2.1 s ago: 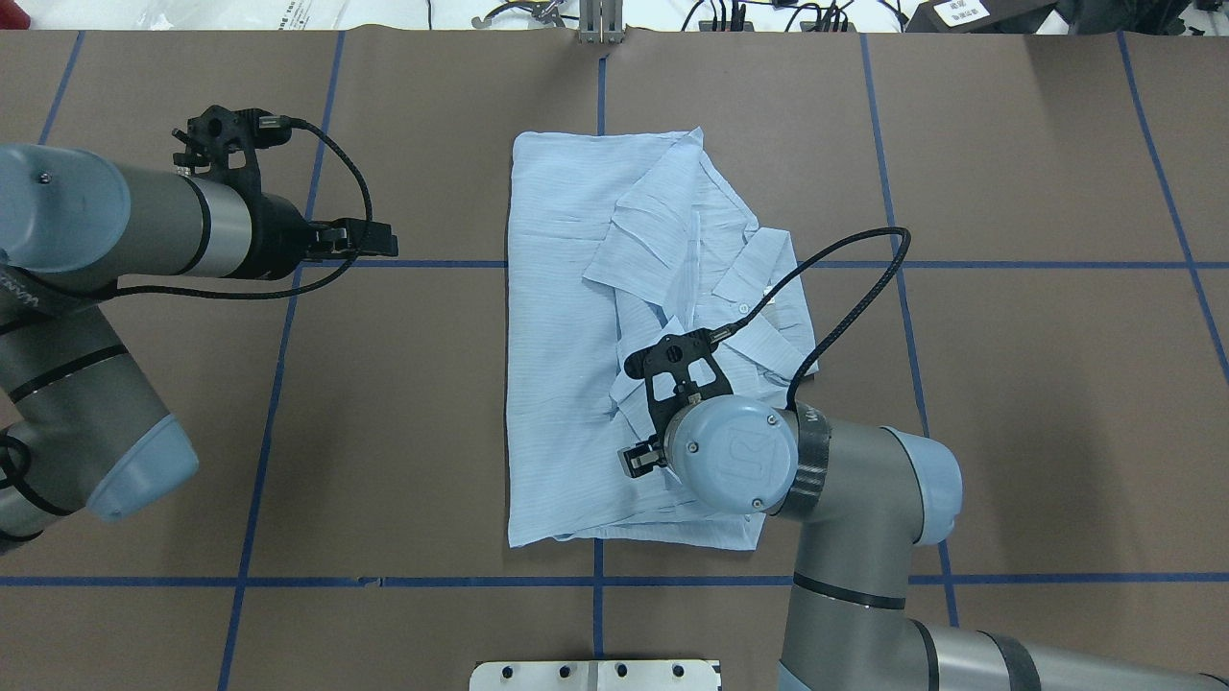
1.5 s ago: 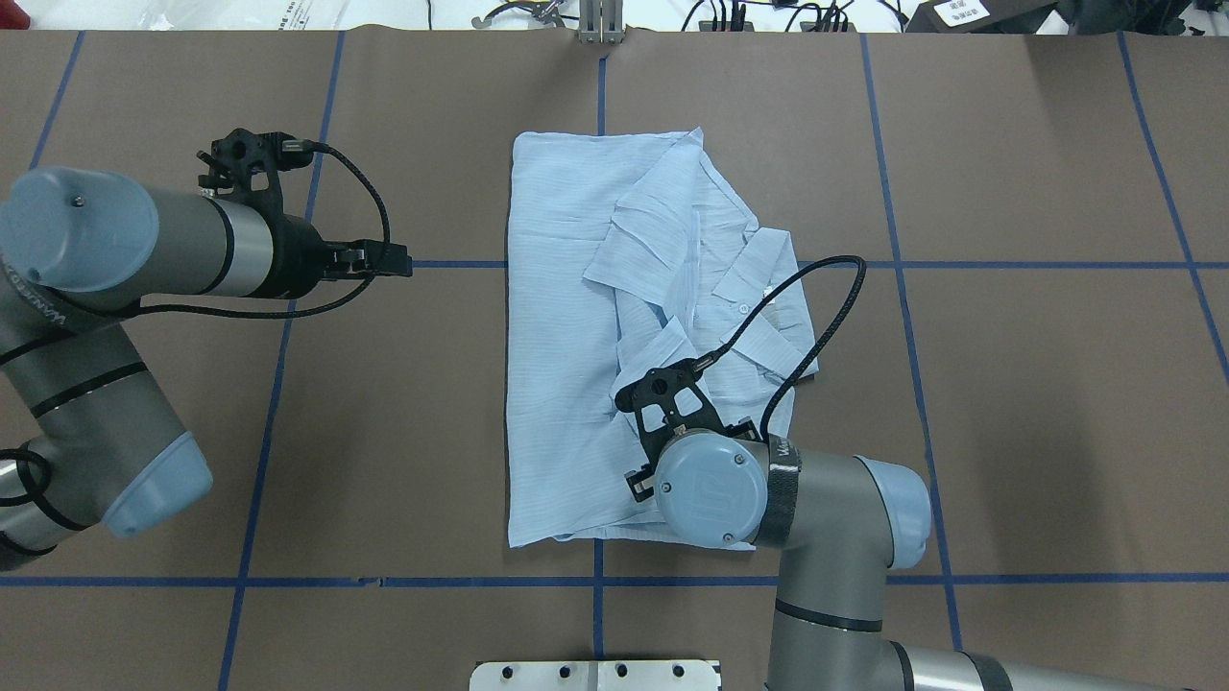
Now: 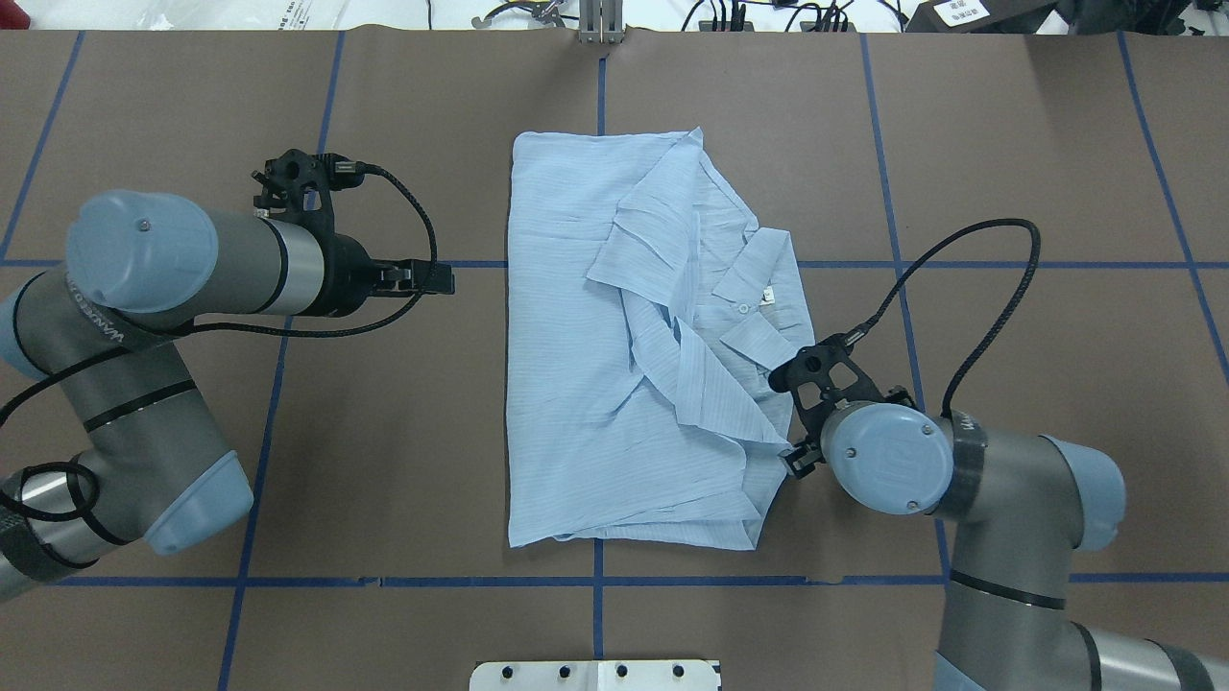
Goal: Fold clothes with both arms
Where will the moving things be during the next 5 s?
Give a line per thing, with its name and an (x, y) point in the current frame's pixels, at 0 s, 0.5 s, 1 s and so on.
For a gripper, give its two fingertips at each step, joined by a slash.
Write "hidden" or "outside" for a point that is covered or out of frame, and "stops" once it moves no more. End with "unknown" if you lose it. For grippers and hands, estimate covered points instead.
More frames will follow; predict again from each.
robot's left gripper: (382, 286)/(450, 284) (384, 286)/(452, 285) (383, 287)/(451, 286) (382, 289)/(450, 288) (382, 289)/(449, 288) (382, 289)/(449, 288) (383, 289)/(450, 288) (388, 287)/(455, 285) (401, 286)/(468, 284) stops
robot's right gripper: (805, 443)/(868, 406) (751, 407)/(817, 369) (650, 366)/(714, 330) (624, 354)/(685, 319) (626, 354)/(685, 320) (641, 359)/(698, 326) (647, 361)/(702, 328) (690, 340)/(740, 310) (781, 320)/(831, 287) (849, 291)/(902, 252) (738, 262)/(797, 221)

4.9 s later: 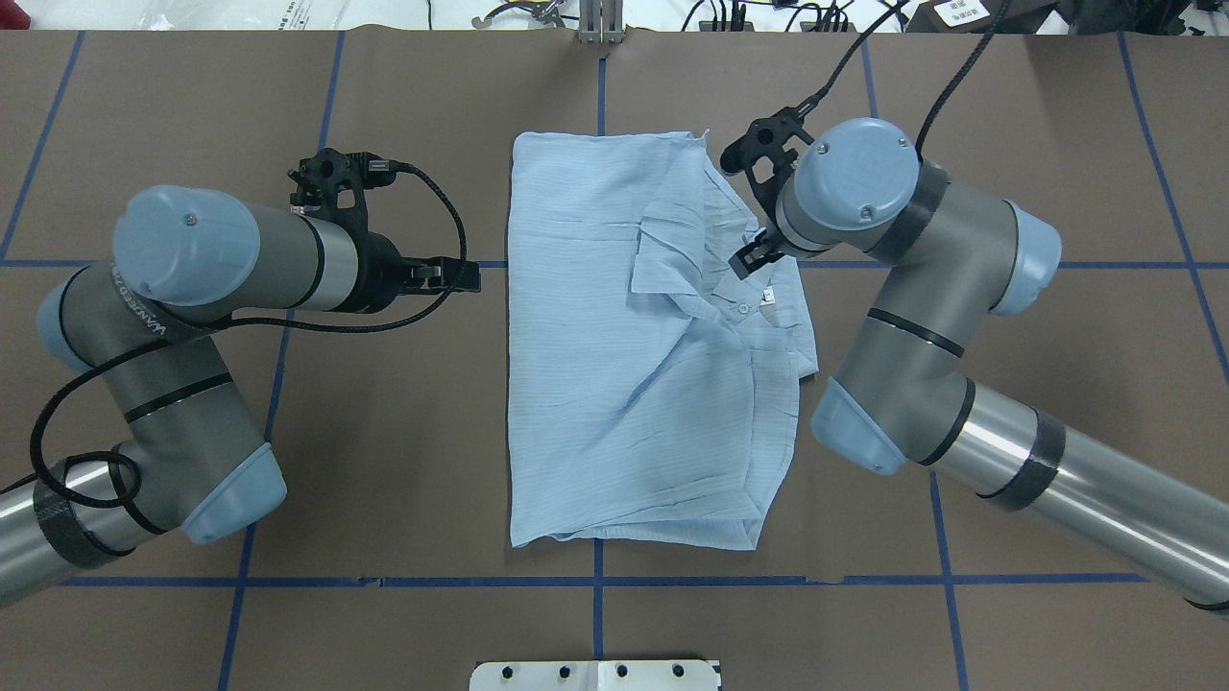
light blue shirt: (649, 344) (649, 344) (649, 344) (649, 344) (684, 332) (712, 322) stops
robot's left gripper: (408, 284)/(475, 282) (401, 283)/(468, 281) (398, 281)/(466, 280) (399, 284)/(467, 282) (407, 283)/(475, 281) (415, 278)/(483, 276) (420, 278)/(489, 277) (446, 306)/(514, 292) (447, 301)/(516, 283) (451, 290)/(521, 272) (451, 289)/(521, 271)
robot's right gripper: (754, 260)/(812, 220) (667, 290)/(725, 249) (655, 306)/(710, 266) (674, 301)/(729, 261) (760, 278)/(814, 239) (860, 222)/(916, 185) (870, 206)/(927, 175) (870, 210)/(930, 197) (868, 243)/(936, 270) (819, 352)/(884, 393) (798, 463)/(866, 496)

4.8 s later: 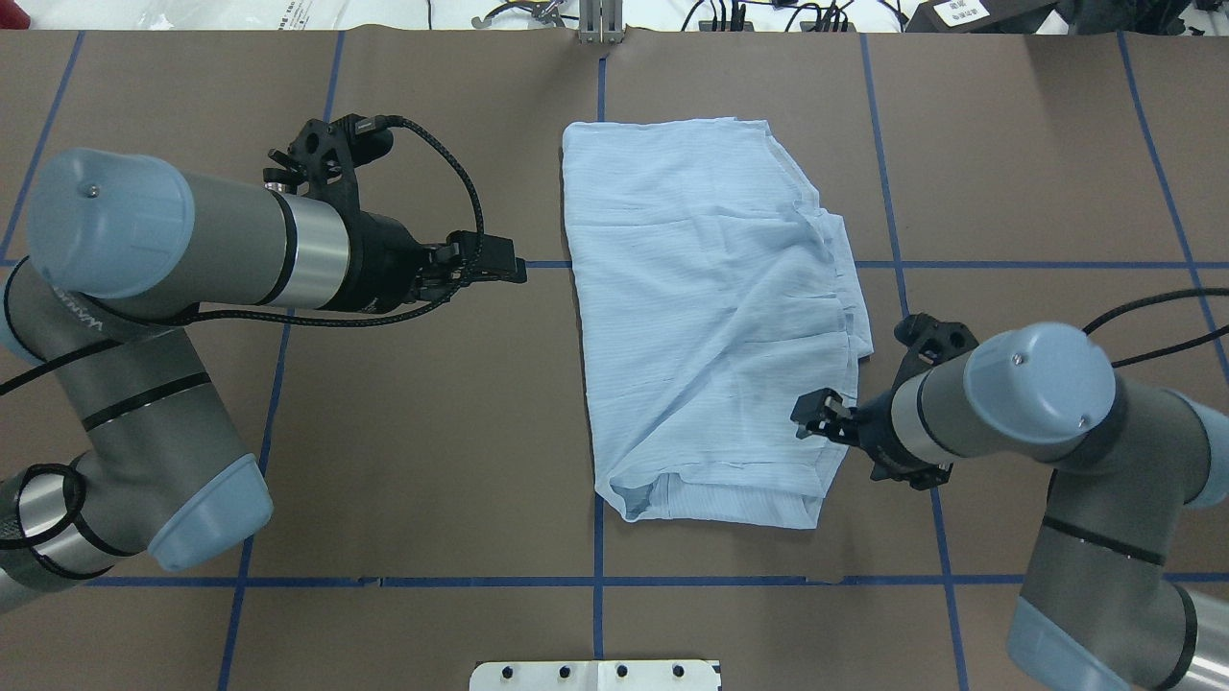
robot's left gripper: (451, 289)/(521, 271) (451, 289)/(521, 271) (450, 288)/(521, 270) (450, 289)/(520, 271) (450, 289)/(520, 272) (451, 289)/(521, 271) (451, 289)/(521, 271) (452, 289)/(523, 272) (453, 289)/(523, 272) (459, 300)/(529, 280) (501, 403)/(569, 372)
robot's right gripper: (803, 428)/(871, 465) (795, 483)/(844, 506) (778, 479)/(818, 497) (791, 473)/(827, 490) (800, 476)/(818, 484) (815, 483)/(815, 483) (841, 488)/(841, 488) (873, 520)/(873, 520) (870, 548)/(871, 549) (815, 493)/(869, 518) (771, 413)/(845, 453)

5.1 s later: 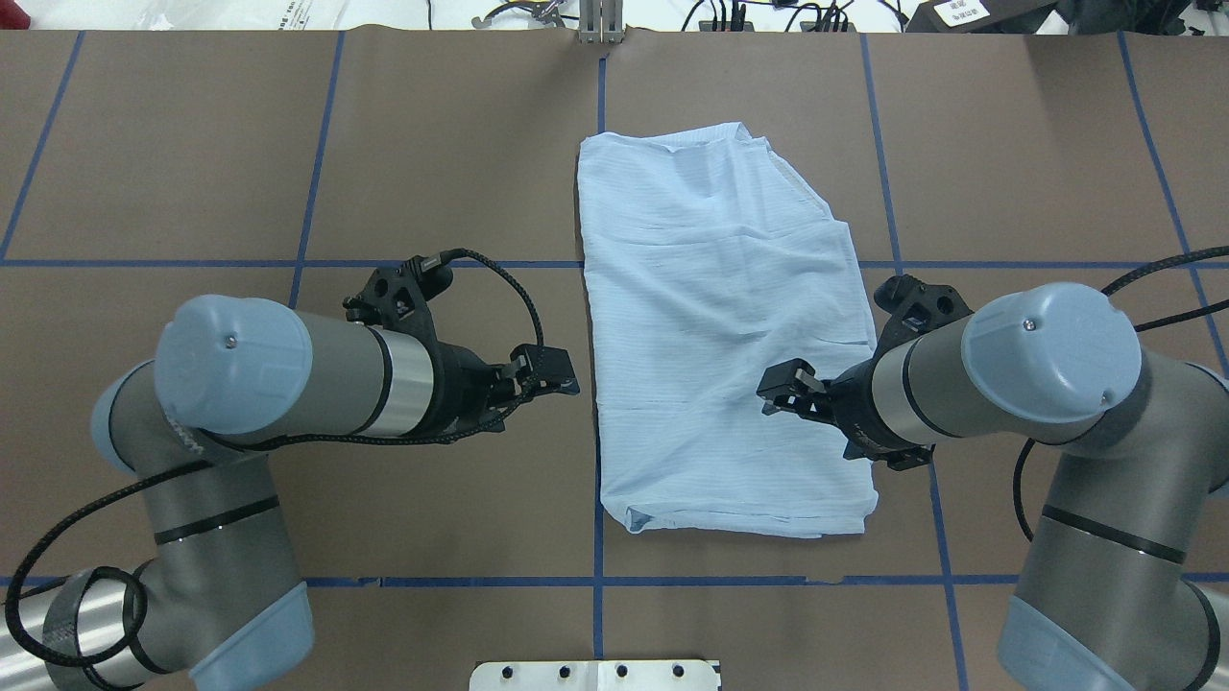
robot's left gripper: (504, 418)/(573, 384) (537, 476)/(601, 433) (580, 490)/(640, 445) (600, 539)/(659, 497) (606, 522)/(661, 483) (601, 512)/(655, 474) (607, 512)/(654, 480) (613, 511)/(654, 483) (635, 499)/(640, 496) (628, 495)/(629, 495) (627, 496)/(627, 496)
robot's right gripper: (769, 407)/(843, 447) (751, 374)/(826, 414) (747, 365)/(822, 405) (748, 362)/(822, 402) (751, 356)/(826, 396) (753, 355)/(827, 396) (754, 355)/(828, 396) (754, 355)/(829, 396) (756, 356)/(830, 397) (757, 370)/(831, 410) (744, 439)/(815, 479)

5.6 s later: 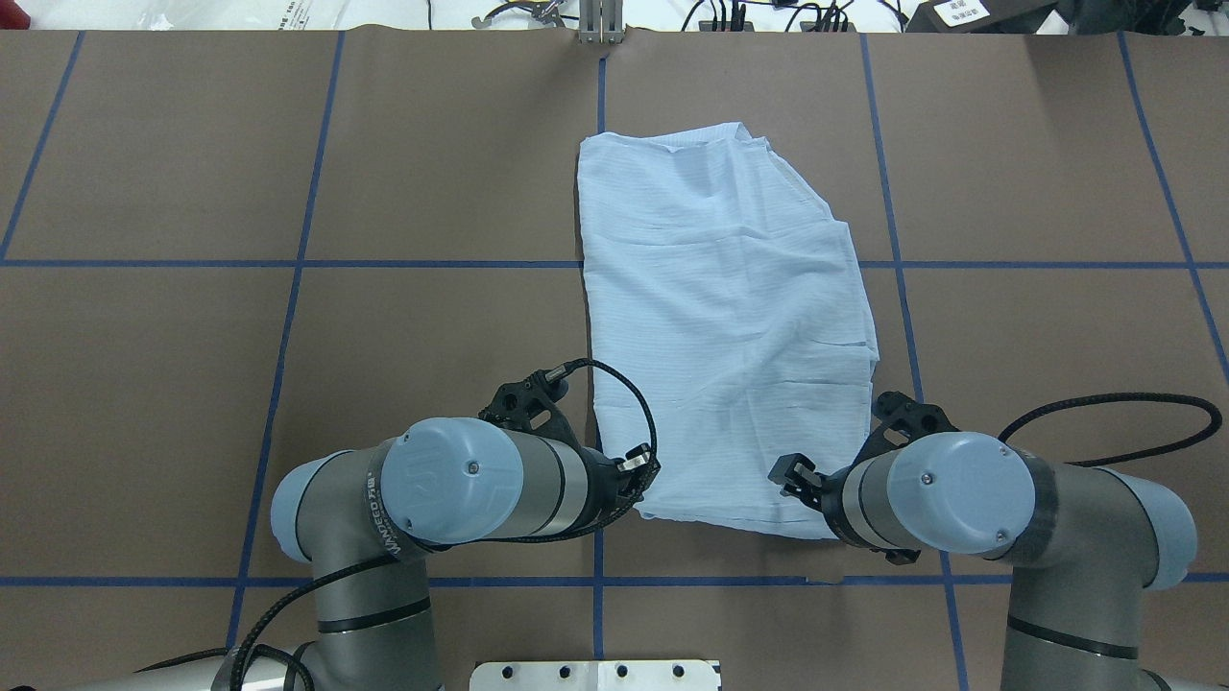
light blue shirt: (726, 336) (726, 336) (726, 336) (726, 336) (726, 338) (724, 343) (716, 350) (696, 388) (689, 441) (686, 438) (683, 425)
robot's left gripper: (634, 493)/(635, 492) (634, 489)/(634, 488) (633, 488)/(634, 488) (630, 484)/(631, 484) (628, 480)/(629, 480) (627, 477)/(628, 476) (613, 490)/(614, 490) (583, 544)/(584, 544) (571, 587)/(573, 587) (540, 610)/(541, 610) (547, 458)/(549, 457)
robot's right gripper: (787, 488)/(854, 533) (795, 495)/(859, 540) (797, 505)/(861, 549) (795, 509)/(853, 548) (806, 521)/(831, 539) (810, 529)/(811, 530) (802, 528)/(803, 528) (788, 550)/(789, 551) (779, 606)/(780, 607) (787, 601)/(788, 601) (787, 459)/(789, 460)

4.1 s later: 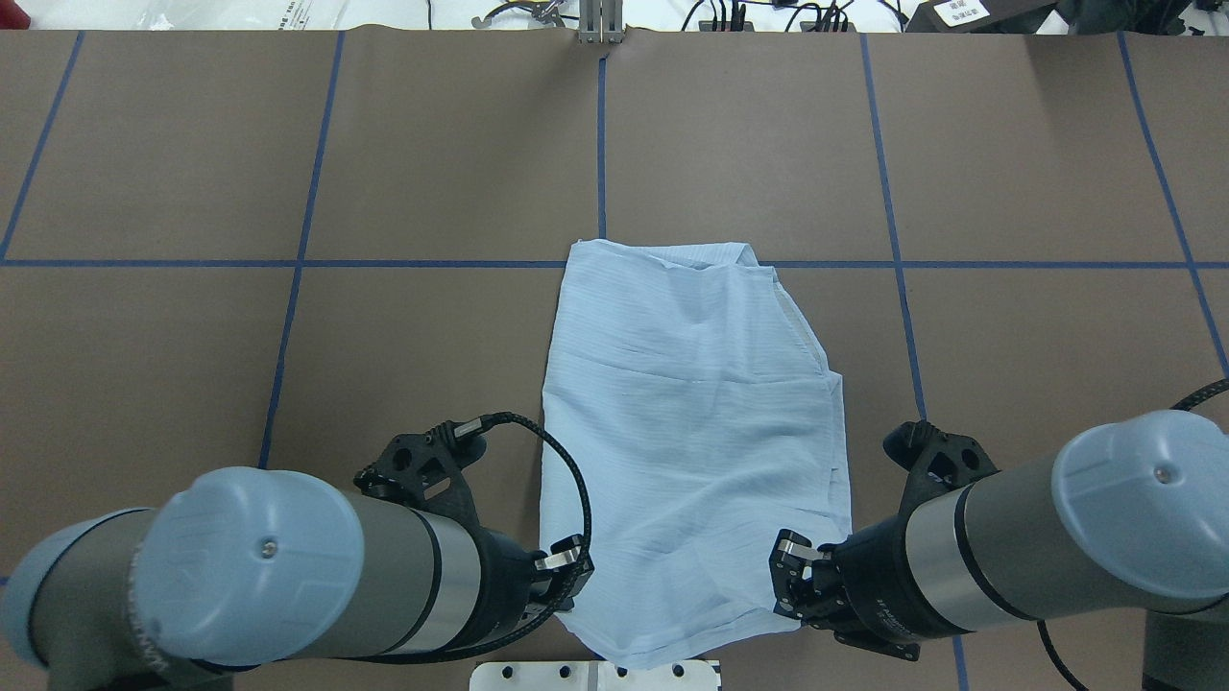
light blue shirt: (688, 449) (685, 436) (683, 423) (683, 407) (684, 391) (684, 388) stops
robot's left gripper: (565, 593)/(567, 593) (539, 603)/(540, 602) (551, 429)/(552, 428) (560, 317)/(561, 316) (561, 270)/(562, 270) (566, 263)/(567, 263) (561, 262)/(563, 261) (503, 251)/(553, 214) (360, 212)/(426, 180) (131, 145)/(213, 149) outside
robot's right gripper: (778, 612)/(780, 613) (790, 587)/(791, 588) (778, 432)/(779, 433) (772, 341)/(773, 342) (769, 293)/(770, 294) (742, 276)/(743, 277) (738, 271)/(758, 281) (719, 230)/(781, 261) (760, 184)/(833, 205) (997, 122)/(1076, 113) (1214, 160)/outside

